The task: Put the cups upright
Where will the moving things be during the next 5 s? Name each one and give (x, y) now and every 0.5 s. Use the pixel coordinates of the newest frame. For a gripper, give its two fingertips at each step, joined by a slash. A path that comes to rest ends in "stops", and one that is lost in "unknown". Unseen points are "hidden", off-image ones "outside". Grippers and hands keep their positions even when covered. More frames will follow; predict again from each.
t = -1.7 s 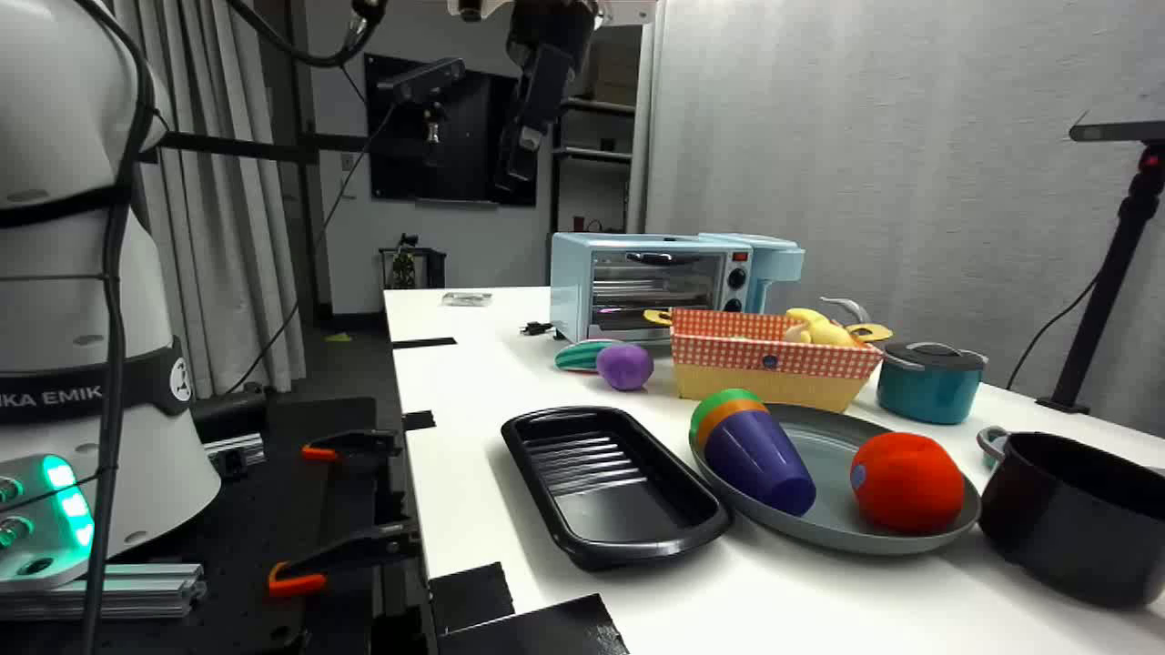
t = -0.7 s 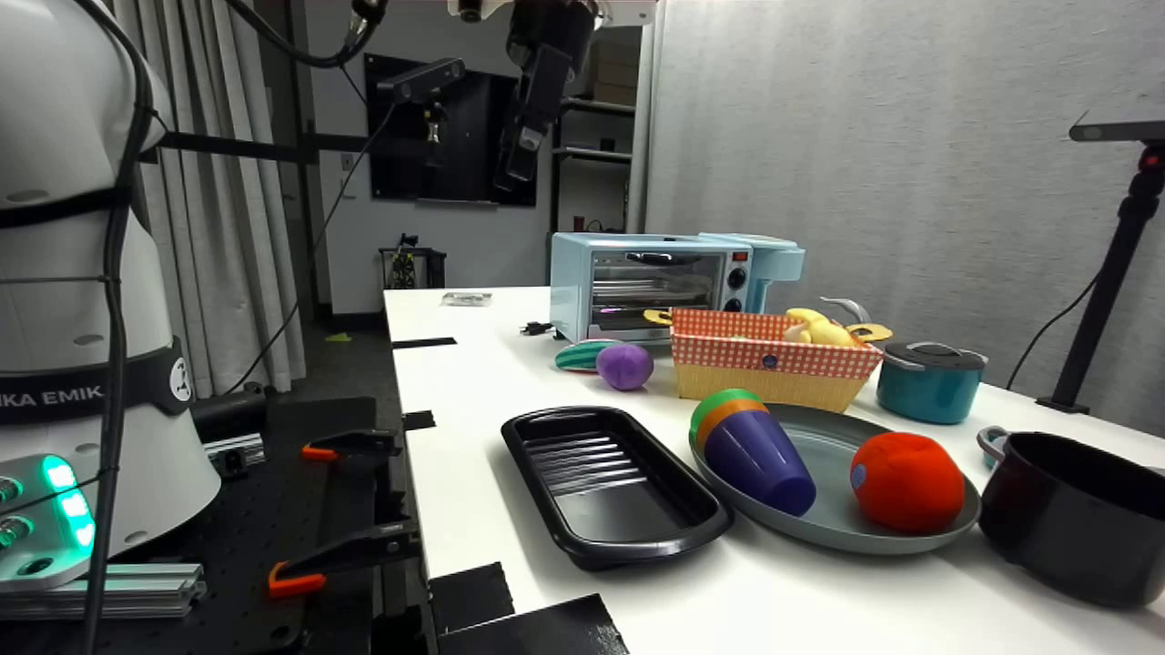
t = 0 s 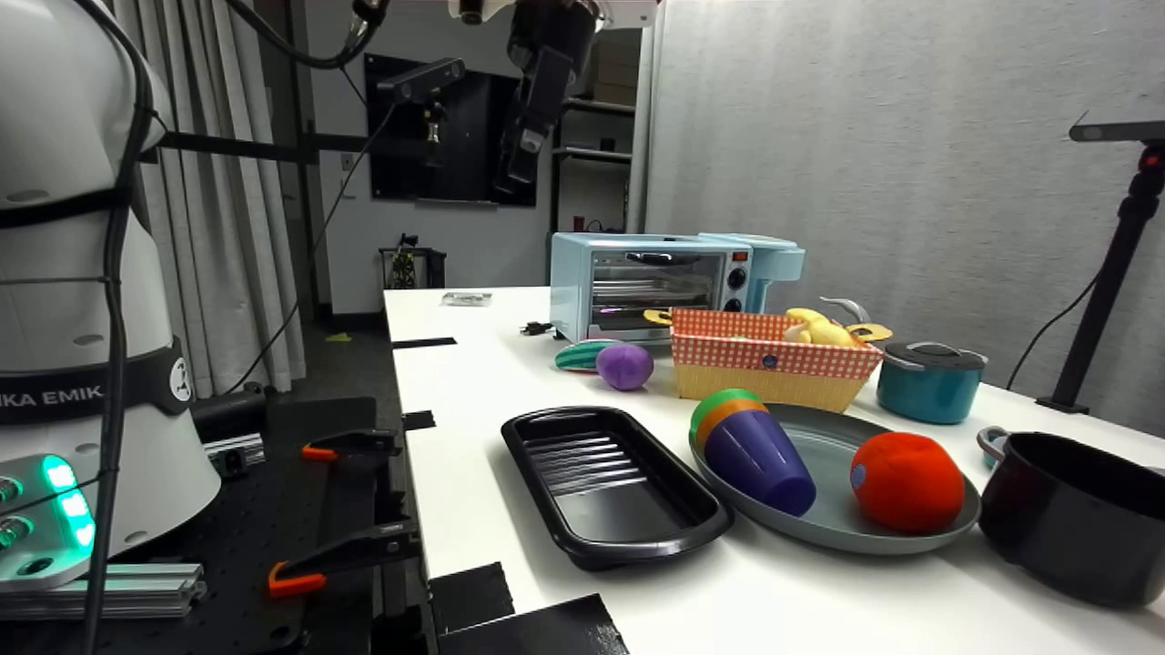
gripper: (519, 179)/(506, 189) (560, 190)/(541, 198) (626, 191)/(598, 205) (681, 192)/(646, 209) (686, 194)/(651, 210) (686, 197)/(651, 213) (688, 227)/(653, 239) (710, 263)/(671, 273) (737, 285)/(692, 300) (748, 307)/(699, 324) (756, 334)/(704, 353)

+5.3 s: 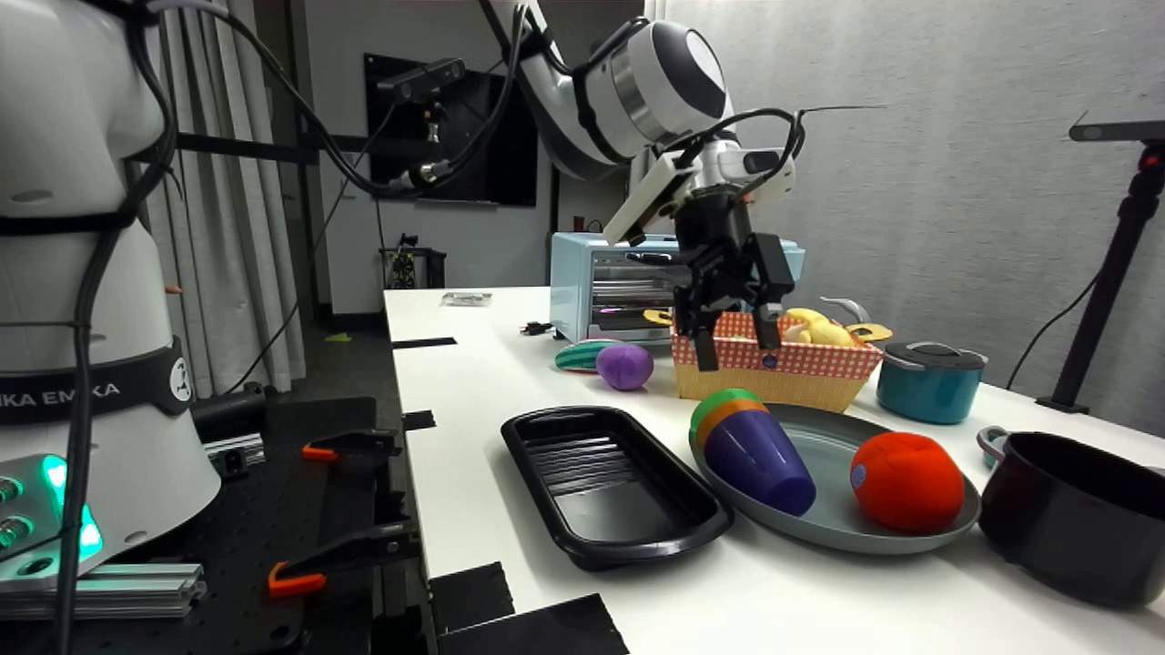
stack of purple, orange and green cups: (752, 451) (752, 451) (753, 451) (763, 449) (778, 436) (783, 413) (781, 381) (796, 369) (807, 387) (802, 394) (797, 402)
gripper: (768, 350)/(712, 370) (783, 381)/(724, 400) (801, 400)/(742, 418) (790, 418)/(765, 425) (806, 404)/(796, 408) (811, 389)/(803, 392) (798, 357)/(793, 358) (809, 350)/(807, 349) (814, 380)/(814, 377) (812, 400)/(813, 397) (786, 413)/(789, 399)

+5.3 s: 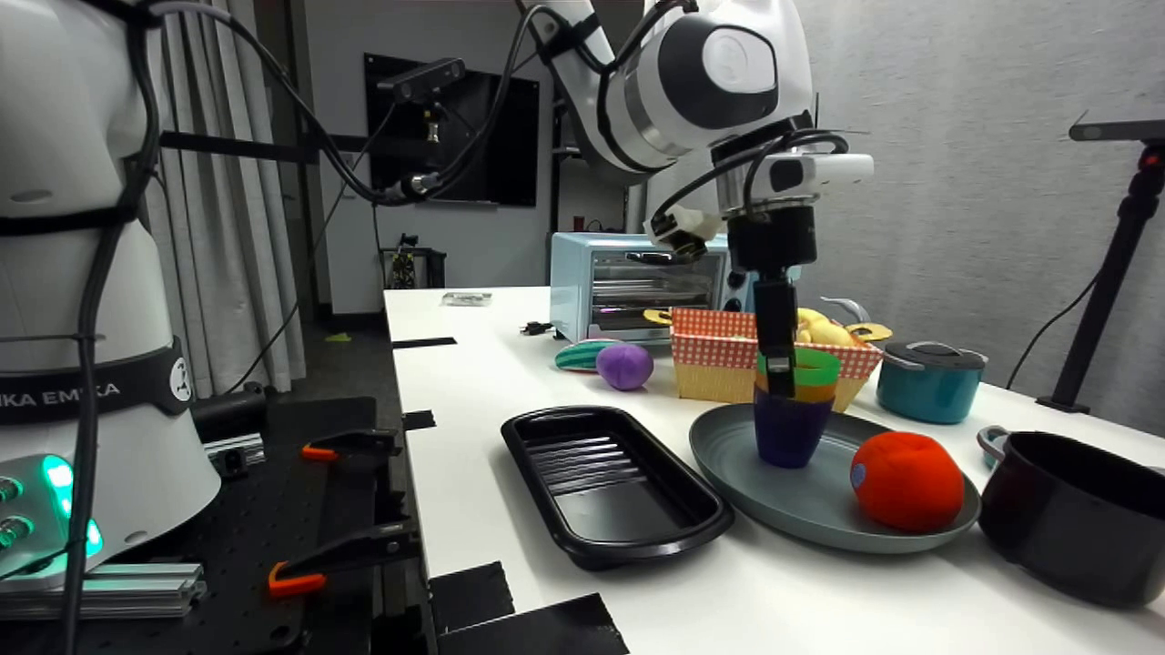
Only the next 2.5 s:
gripper: (783, 398)/(787, 380) (809, 344)/(810, 328) (795, 274)/(793, 265) (704, 239)/(699, 240) (674, 229)/(671, 232) unknown

